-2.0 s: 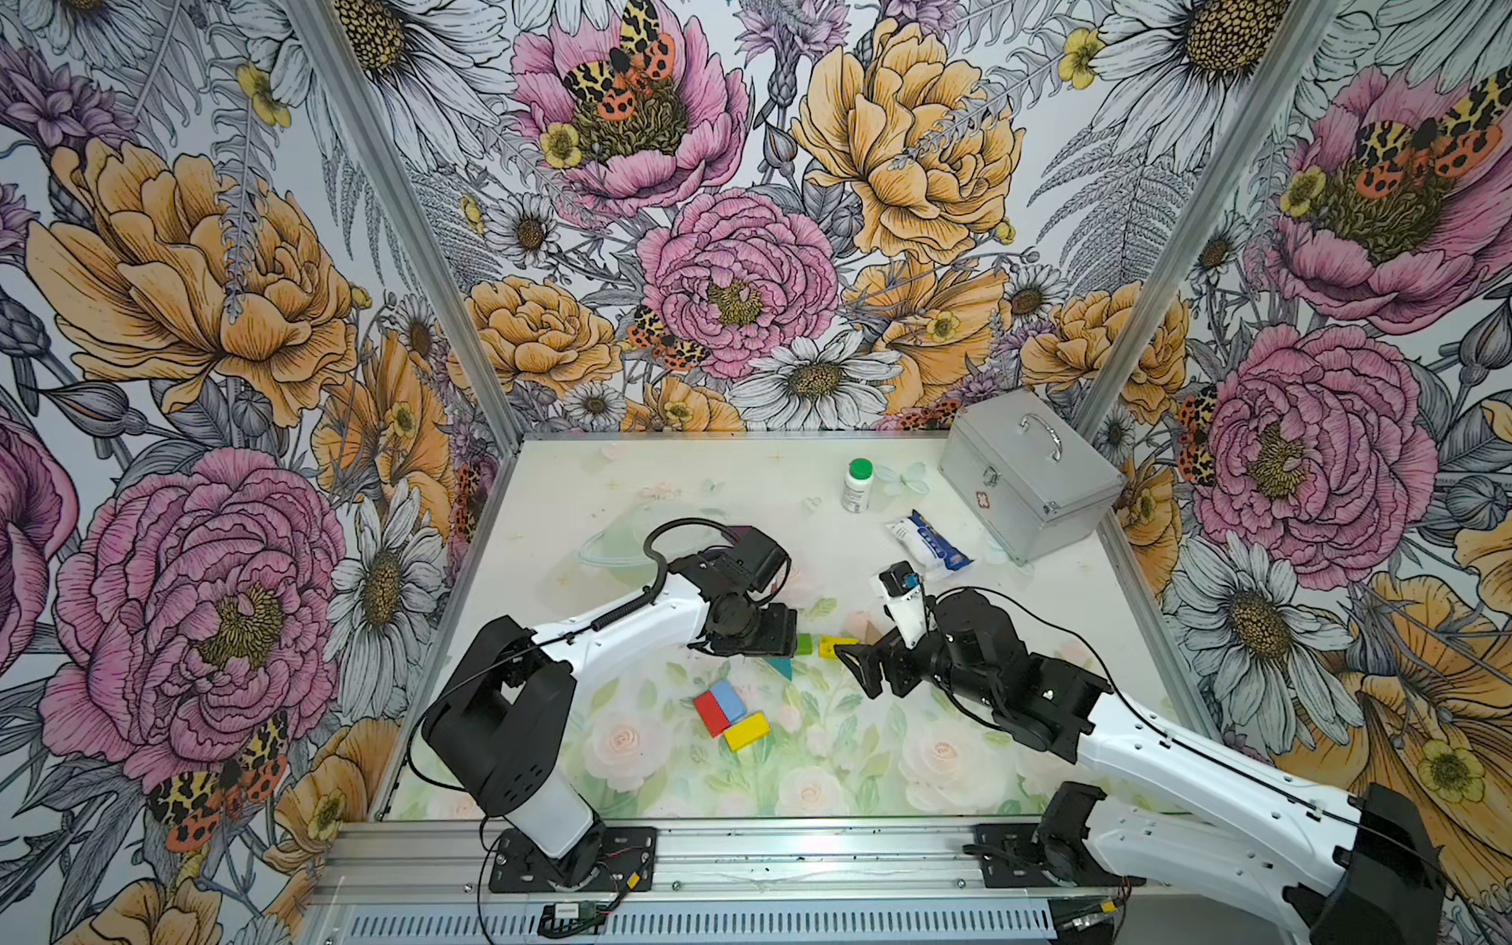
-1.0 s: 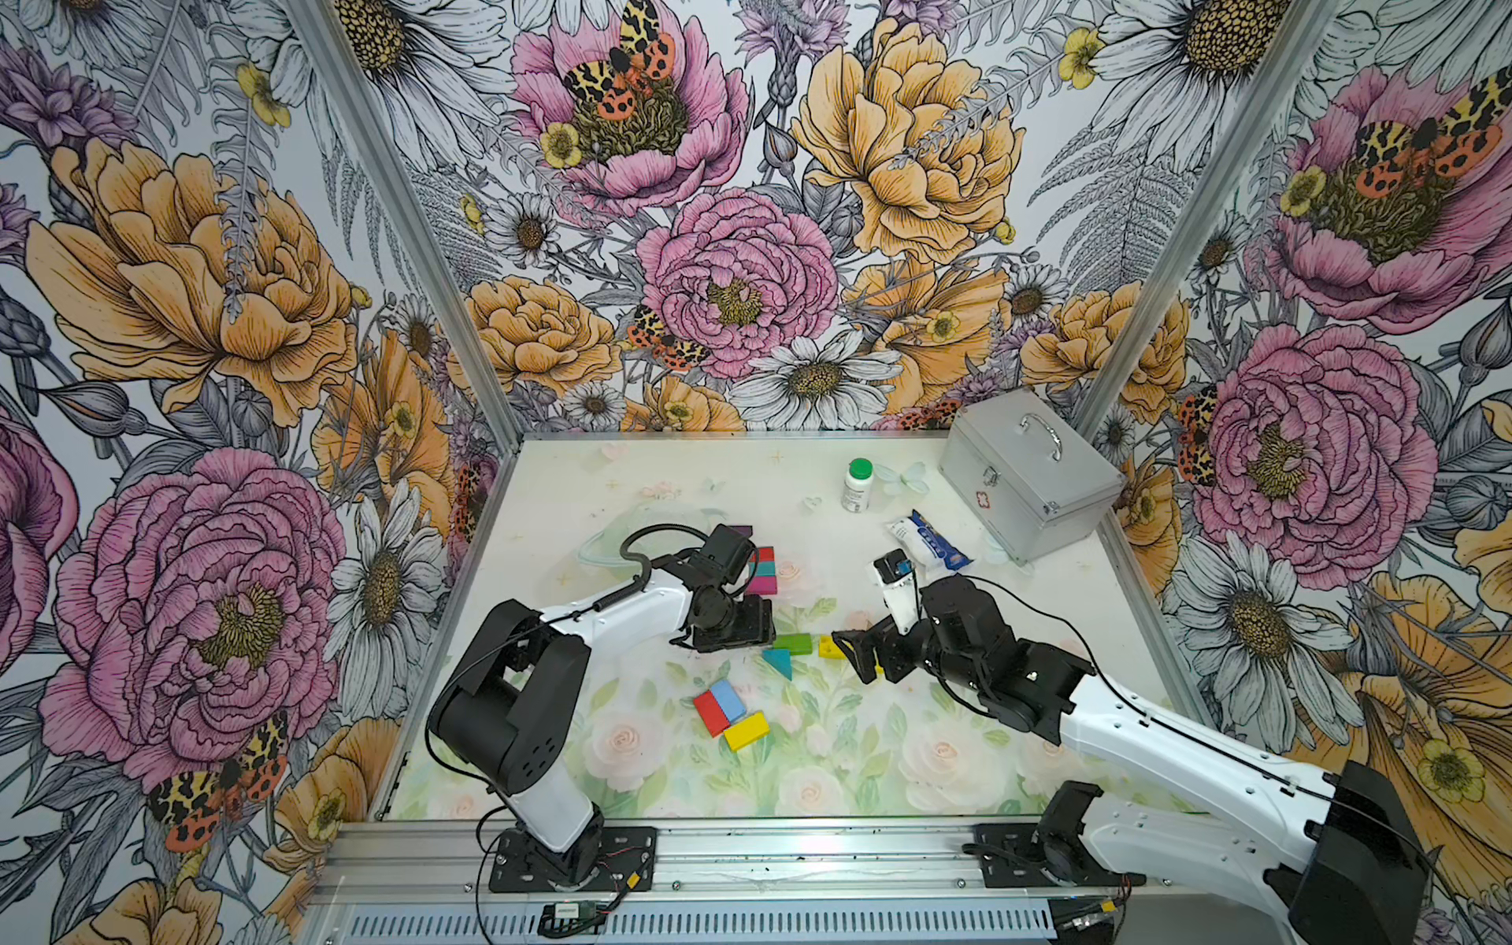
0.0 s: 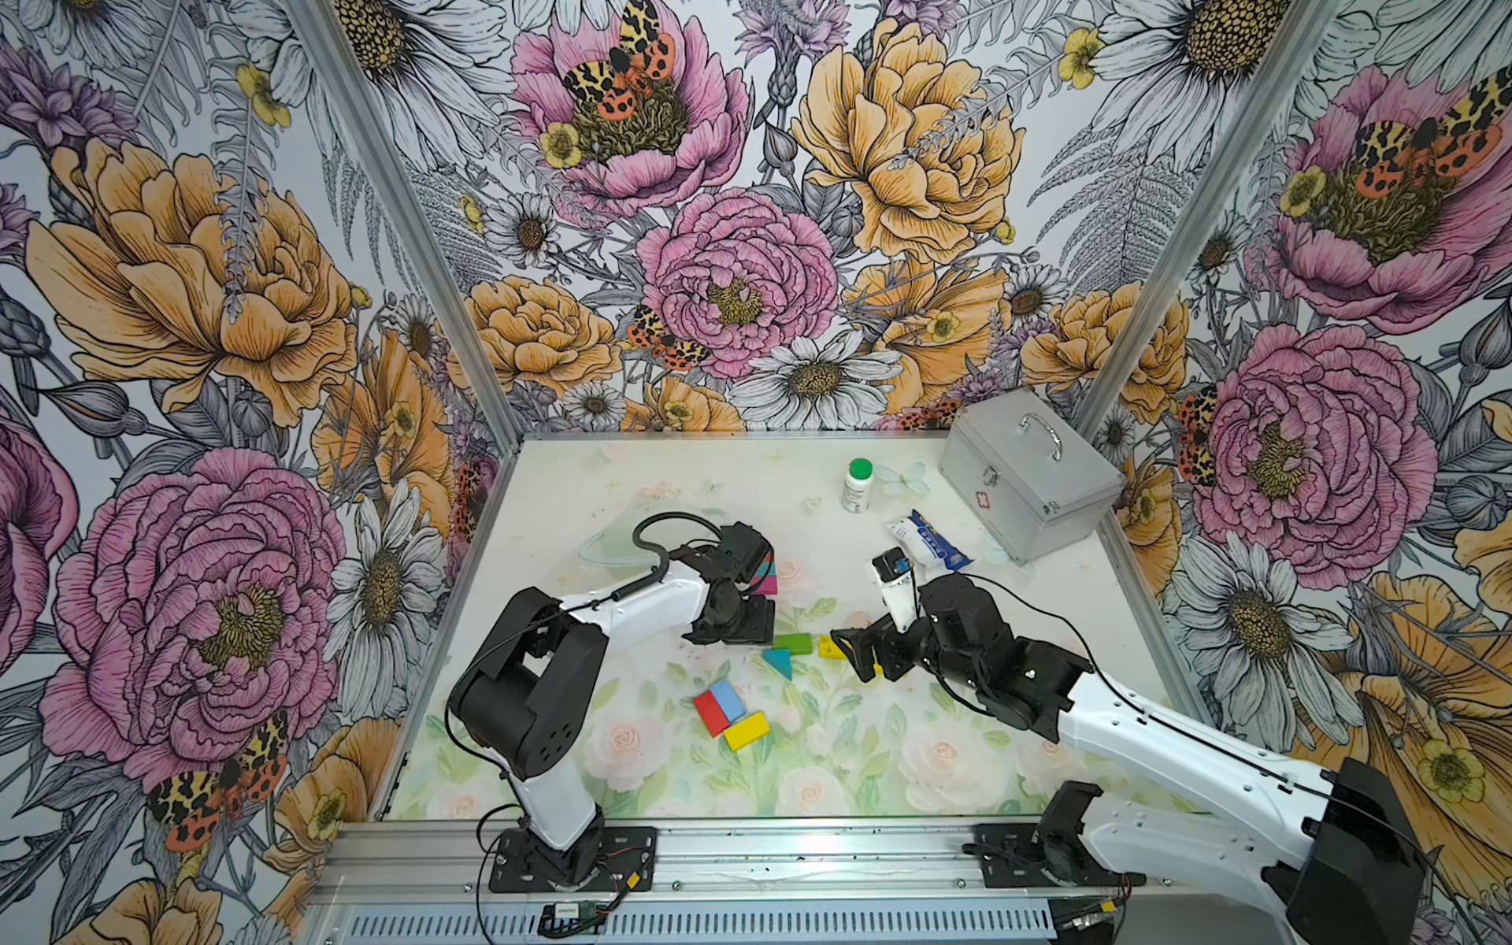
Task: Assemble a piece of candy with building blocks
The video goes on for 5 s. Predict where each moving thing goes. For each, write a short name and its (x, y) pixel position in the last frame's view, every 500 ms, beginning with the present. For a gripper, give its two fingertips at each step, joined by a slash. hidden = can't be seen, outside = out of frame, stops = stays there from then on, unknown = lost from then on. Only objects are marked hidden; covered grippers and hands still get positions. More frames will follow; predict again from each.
left gripper: (758, 617)/(754, 638) (759, 610)/(747, 628) (755, 611)/(738, 627) (754, 608)/(734, 623) (754, 605)/(733, 617) (753, 603)/(731, 613) (752, 601)/(729, 610) (751, 600)/(728, 607) (752, 600)/(727, 607) (754, 601)/(727, 611) (760, 613)/(745, 631)

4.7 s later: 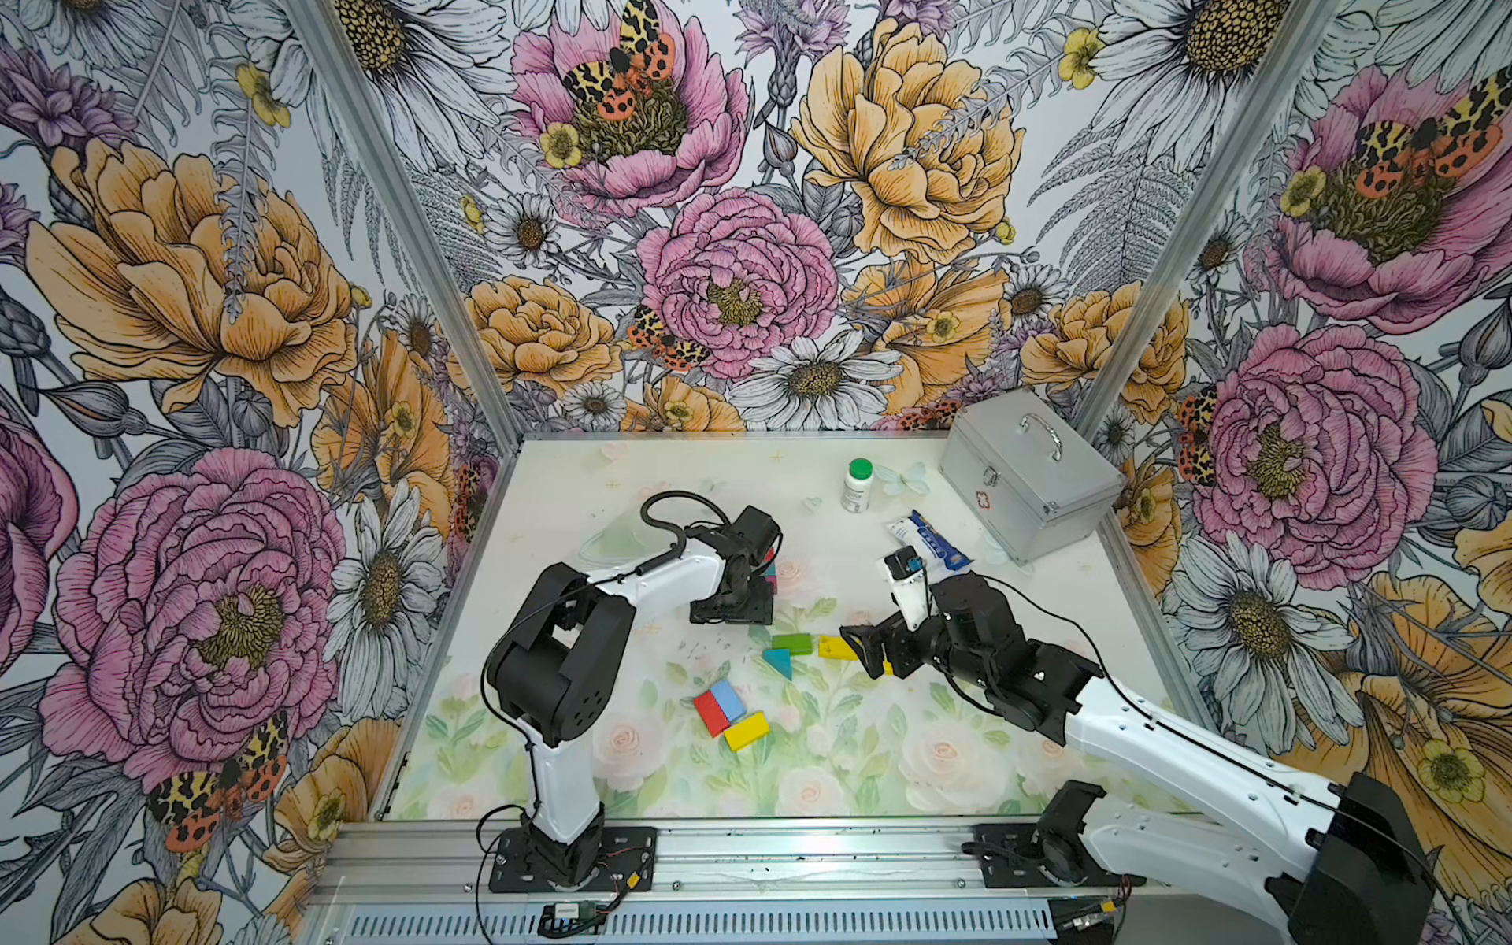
left gripper: (756, 605)/(732, 619) (764, 620)/(756, 641) (768, 626)/(765, 645) (766, 627)/(764, 638) (756, 629)/(754, 639) (746, 632)/(745, 640) (741, 632)/(741, 639) (740, 631)/(740, 638) (740, 631)/(740, 638) (745, 629)/(745, 636) (766, 640)/(766, 648)
right gripper: (839, 628)/(869, 673) (847, 623)/(864, 663) (843, 623)/(857, 658) (831, 627)/(846, 657) (815, 630)/(822, 657) (800, 634)/(799, 657) (809, 620)/(802, 641) (834, 594)/(825, 615) (831, 581)/(823, 600) (827, 579)/(822, 600) (842, 605)/(834, 626)

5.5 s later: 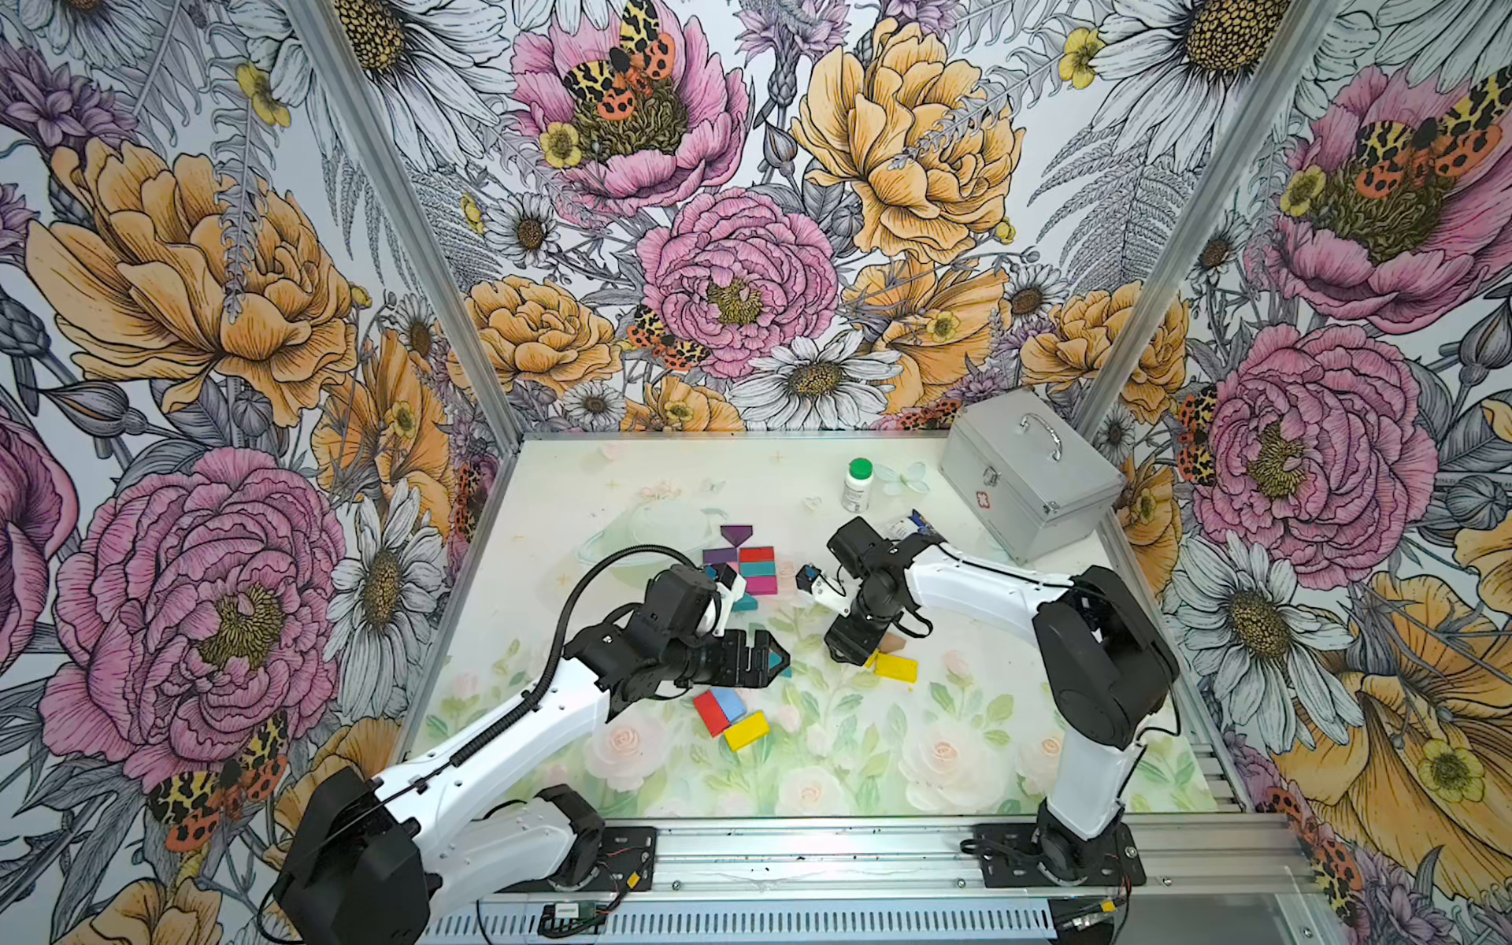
yellow rectangular block: (747, 730) (747, 730) (747, 730) (747, 730) (747, 730) (747, 730) (747, 730) hidden (747, 732) (775, 704) (822, 660)
left gripper: (789, 654)/(789, 664) (789, 654)/(789, 664) (784, 650)/(784, 659) (783, 648)/(783, 658) (782, 647)/(782, 657) (745, 630)/(745, 637) (695, 607)/(697, 614) (692, 598)/(695, 605) (692, 598)/(695, 605) (727, 592)/(728, 599) (760, 592)/(760, 600)
right gripper: (860, 638)/(848, 659) (865, 631)/(853, 652) (872, 598)/(862, 617) (872, 592)/(864, 611) (872, 588)/(865, 607) (854, 584)/(863, 611) (777, 687)/(798, 716) (747, 728)/(758, 756) (749, 723)/(758, 747) (783, 696)/(783, 719) (832, 653)/(823, 676)

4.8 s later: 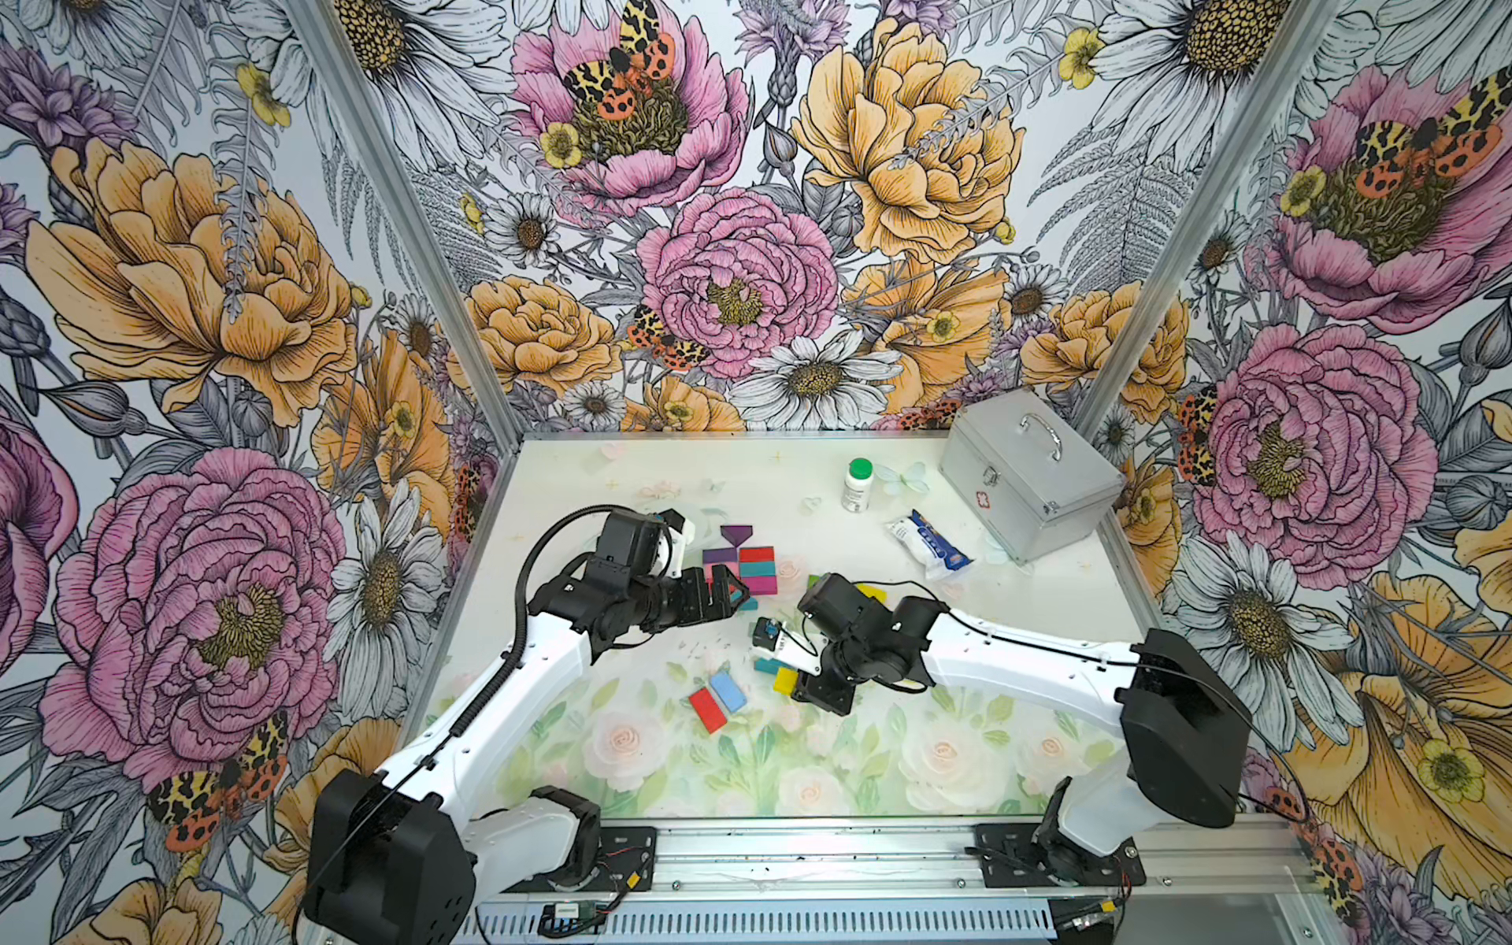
yellow rectangular block: (794, 685) (850, 636) hidden hidden hidden (865, 626) (865, 626) (865, 626) (865, 626) hidden hidden
left gripper: (749, 588)/(749, 595) (771, 600)/(771, 609) (774, 616)/(774, 624) (772, 614)/(772, 623) (773, 616)/(773, 623) (773, 617)/(773, 624) (767, 613)/(767, 620) (761, 612)/(761, 619) (756, 611)/(756, 618) (751, 609)/(751, 616) (726, 599)/(727, 606)
right gripper: (806, 678)/(798, 702) (860, 627)/(850, 648) (869, 619)/(860, 640) (870, 617)/(860, 638) (877, 619)/(868, 644) (887, 635)/(877, 663) (892, 655)/(884, 682) (896, 657)/(889, 679) (879, 655)/(871, 676) (857, 652)/(847, 674) (821, 648)/(821, 673)

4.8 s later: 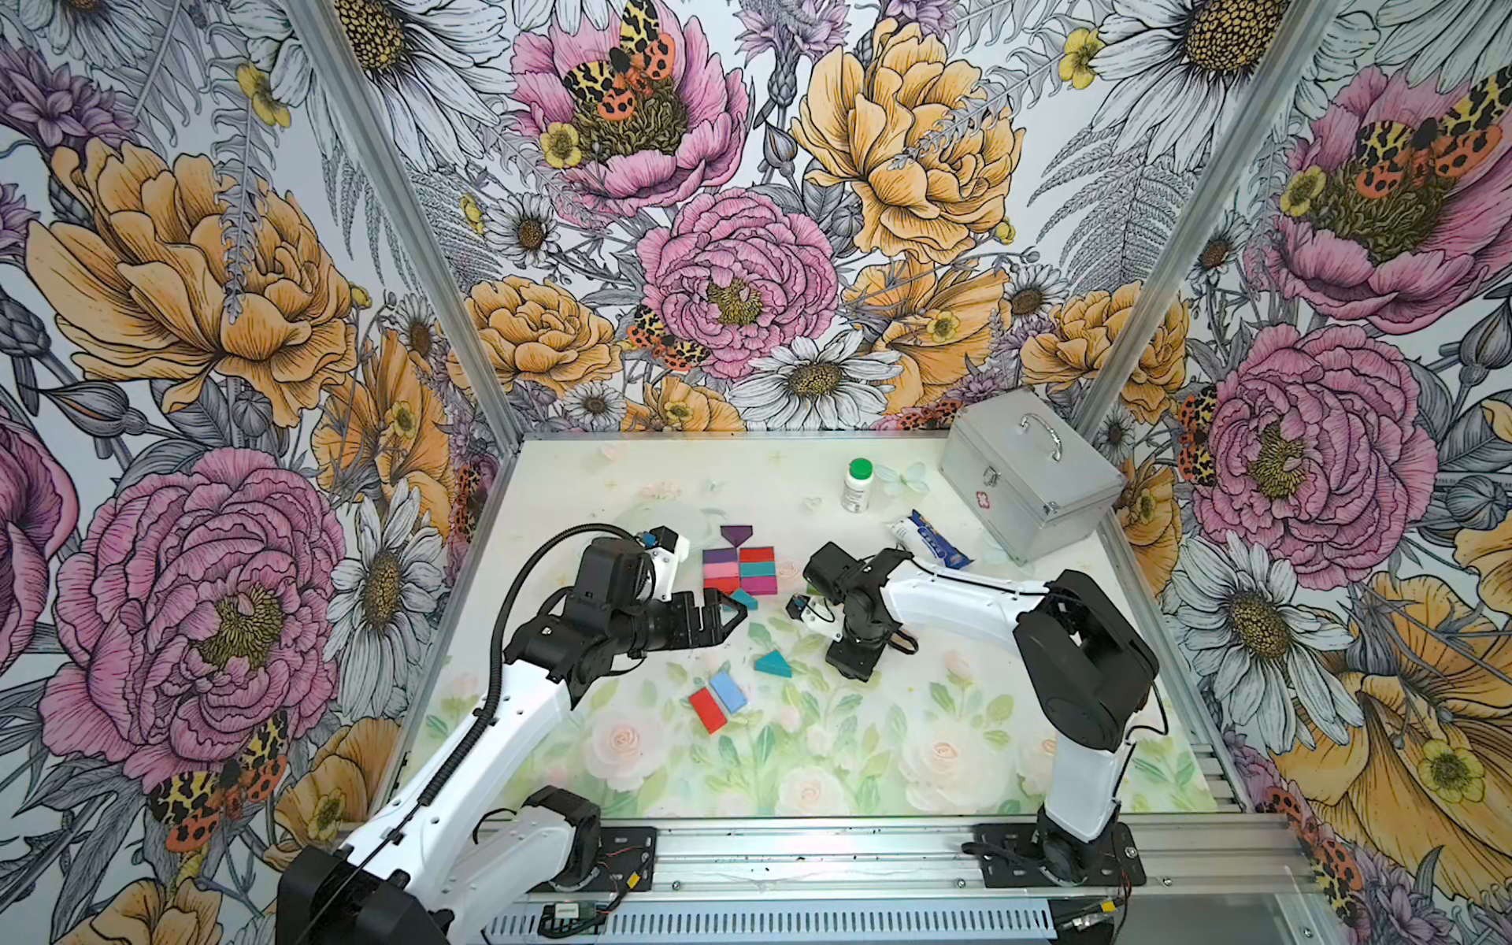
left gripper: (747, 607)/(747, 614) (696, 587)/(698, 594) (682, 588)/(685, 595) (680, 588)/(683, 595) (679, 586)/(681, 594) (678, 586)/(680, 593) (678, 583)/(680, 590) (689, 587)/(691, 594) (707, 596)/(708, 603) (716, 600)/(716, 607) (705, 595)/(706, 602)
right gripper: (855, 652)/(846, 676) (769, 641)/(784, 669) (718, 671)/(735, 693) (716, 693)/(737, 687) (718, 696)/(739, 687) (720, 695)/(741, 686) (756, 643)/(775, 644) (787, 618)/(803, 617) (806, 623)/(818, 610) stops

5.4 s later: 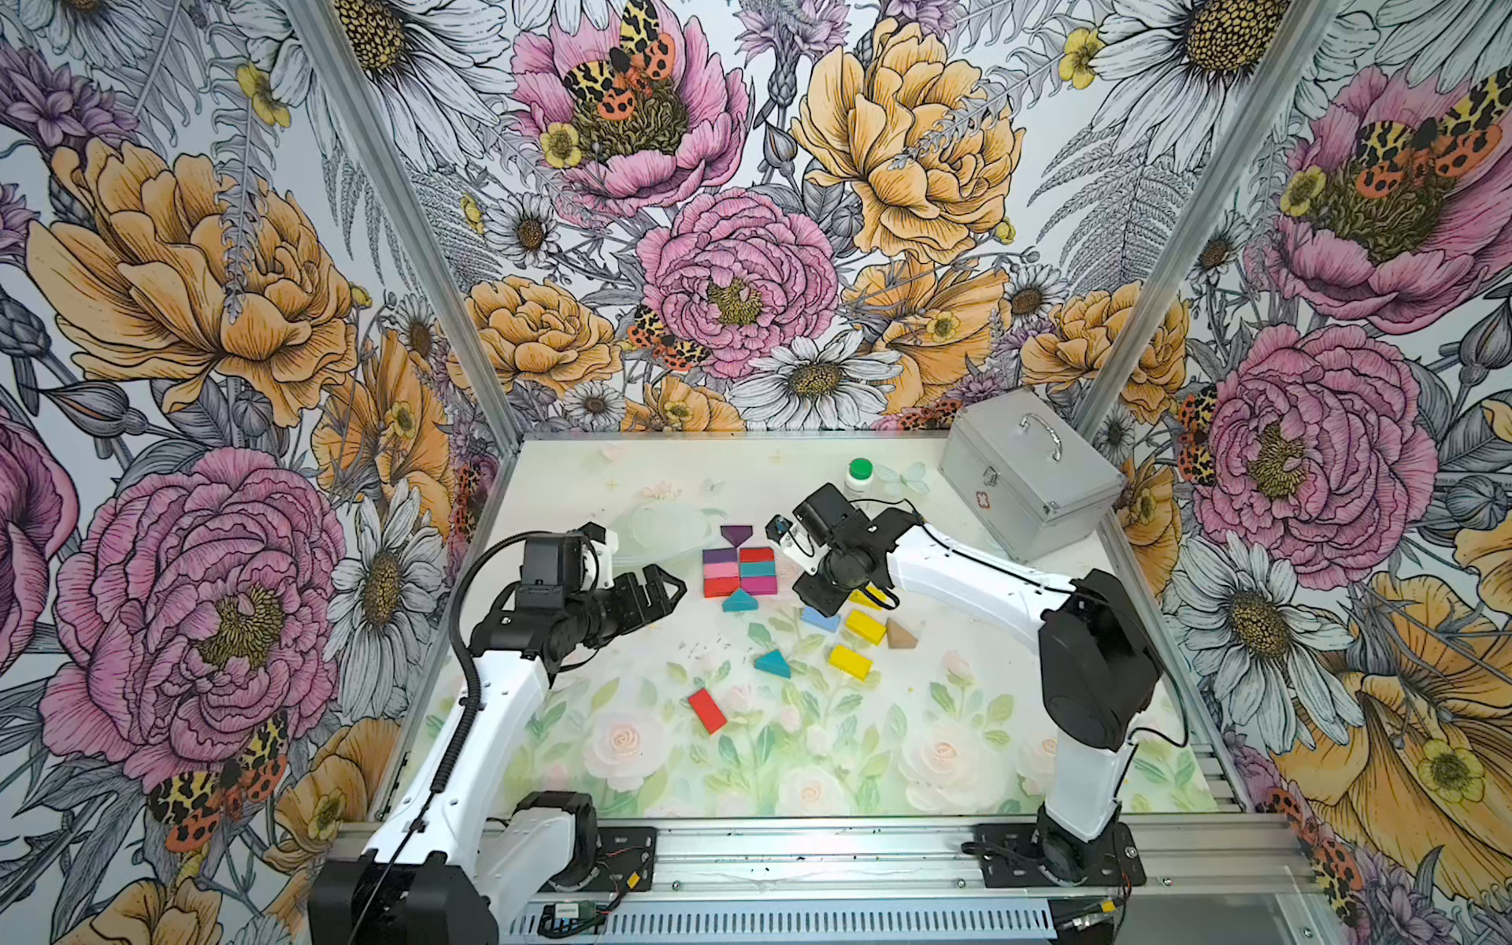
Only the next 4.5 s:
left gripper: (683, 584)/(685, 591) (642, 569)/(645, 576) (641, 569)/(643, 576) (640, 569)/(643, 576) (665, 577)/(667, 584) (717, 601)/(717, 608) (747, 617)/(747, 624) stops
right gripper: (806, 607)/(824, 593) (714, 686)/(738, 681) (698, 711)/(723, 700) (696, 716)/(721, 706) (722, 693)/(743, 686) (780, 654)/(798, 643) (798, 650)/(813, 631) (799, 651)/(813, 632) (801, 646)/(816, 626) (802, 640)/(819, 619)

